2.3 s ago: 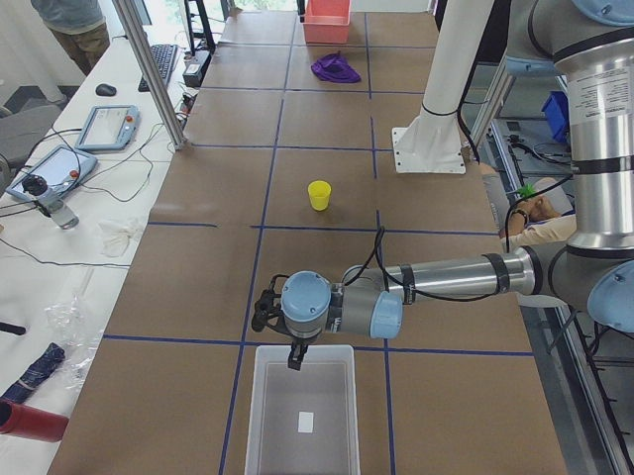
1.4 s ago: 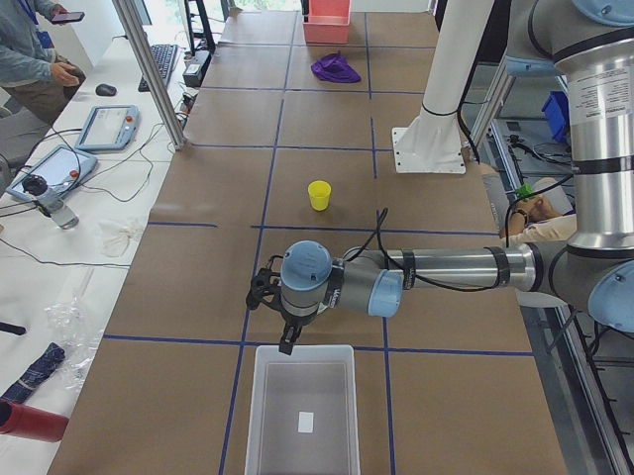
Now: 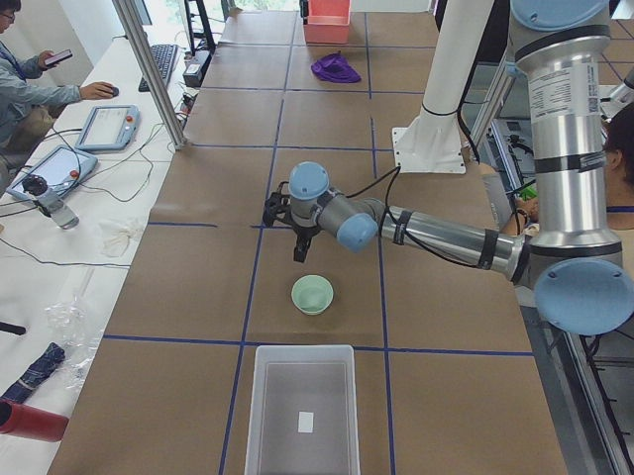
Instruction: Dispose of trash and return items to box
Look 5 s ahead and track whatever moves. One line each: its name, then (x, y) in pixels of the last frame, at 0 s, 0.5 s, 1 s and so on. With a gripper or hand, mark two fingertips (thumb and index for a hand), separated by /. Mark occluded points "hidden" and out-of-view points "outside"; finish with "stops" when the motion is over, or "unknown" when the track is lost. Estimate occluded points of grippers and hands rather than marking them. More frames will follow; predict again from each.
yellow cup: hidden hidden (319, 195) (312, 199) (305, 203) (303, 244) (308, 333) (310, 384) hidden hidden (310, 381)
human hand on the right: (54, 52)/(57, 63) (66, 50)/(71, 60) (78, 48)/(84, 56) (82, 47)/(88, 56) (86, 45)/(91, 55) (88, 45)/(93, 54) (89, 45)/(93, 54) (89, 46)/(94, 54) stops
robot's left gripper: (308, 233)/(314, 207) (318, 209)/(317, 187) (320, 211)/(318, 190) (322, 210)/(321, 198) (314, 198)/(314, 197) (294, 248)/(294, 247) (290, 363)/(291, 362) (300, 408)/(301, 406) (310, 402)/(311, 400) (302, 393)/(306, 385) (276, 380)/(294, 351)

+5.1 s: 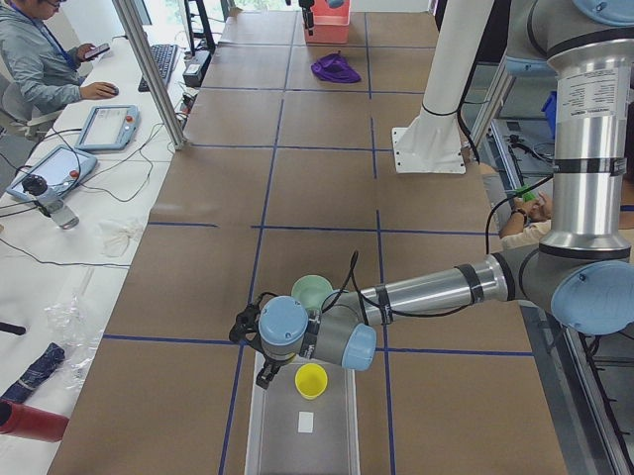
purple cloth: (336, 68) (336, 68) (336, 68) (336, 68) (329, 53) (317, 27) (322, 13) (329, 3) (330, 8) (330, 14) (331, 18)
human hand on the left: (107, 86)/(117, 88) (107, 86)/(117, 88) (107, 86)/(117, 88) (107, 86)/(117, 88) (107, 86)/(117, 87) (106, 85)/(116, 84) (106, 85)/(116, 84) (106, 85)/(116, 84) (106, 85)/(115, 83) (105, 85)/(115, 83) (99, 78)/(109, 75)
human hand on the right: (94, 47)/(97, 55) (94, 47)/(97, 55) (94, 47)/(97, 55) (94, 47)/(97, 55) (94, 47)/(98, 56) (95, 49)/(100, 58) (98, 51)/(101, 59) (101, 52)/(102, 60) (103, 49)/(106, 55) (106, 46)/(109, 51) (107, 44)/(111, 47)
robot's left gripper: (270, 377)/(289, 345) (257, 346)/(275, 312) (256, 326)/(269, 292) (258, 326)/(269, 291) (265, 322)/(274, 289) (271, 322)/(280, 291) (277, 320)/(284, 289) (275, 326)/(282, 296) (279, 326)/(286, 297) (293, 323)/(300, 296) (307, 327)/(314, 301)
robot's right gripper: (311, 38)/(308, 32) (322, 49)/(322, 43) (329, 70)/(332, 62) (333, 72)/(335, 67) (327, 58)/(328, 58) (315, 15)/(315, 15) outside outside outside (326, 5)/outside (317, 11)/(317, 6)

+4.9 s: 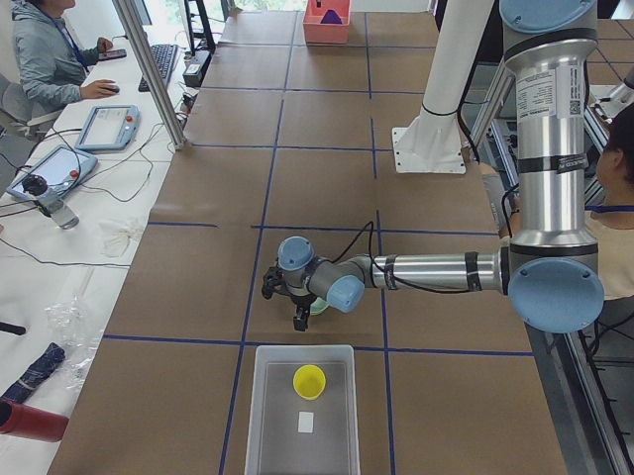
pale green bowl: (312, 295) (313, 295) (314, 295) (308, 285) (308, 327) (311, 394) (307, 431) (298, 441) (289, 452) stops
human hand on the left: (105, 85)/(115, 82) (85, 60)/(94, 57) (65, 34)/(73, 33) outside outside outside outside outside (83, 62)/(90, 67) (77, 71)/(84, 75) (73, 78)/(80, 80)
robot's left gripper: (304, 327)/(311, 300) (312, 326)/(317, 308) (316, 317)/(317, 316) (303, 289)/(303, 288) (295, 340)/(296, 339) (293, 425)/(294, 424) (293, 456)/(293, 454) (284, 473)/(289, 459) (258, 419)/(269, 377) (247, 348)/(257, 312) (263, 314)/(272, 281)
robot's right gripper: (319, 10)/(319, 4) (314, 17)/(314, 13) (309, 25)/(311, 21) (310, 30)/(312, 26) (311, 33)/(313, 29) (311, 34)/(313, 30) (311, 35)/(313, 31) (311, 36)/(313, 31) (311, 35)/(313, 30) (308, 34)/(310, 28) (313, 27)/(313, 21)

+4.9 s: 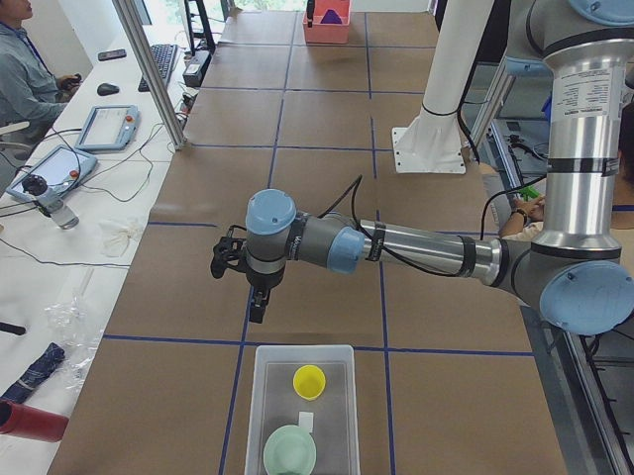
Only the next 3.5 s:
robot's left gripper: (257, 320)/(265, 287) (277, 290)/(284, 259) (292, 272)/(304, 243) (298, 325)/(314, 295) (287, 322)/(306, 294) (284, 307)/(304, 279) (285, 309)/(301, 279) (280, 321)/(292, 289)

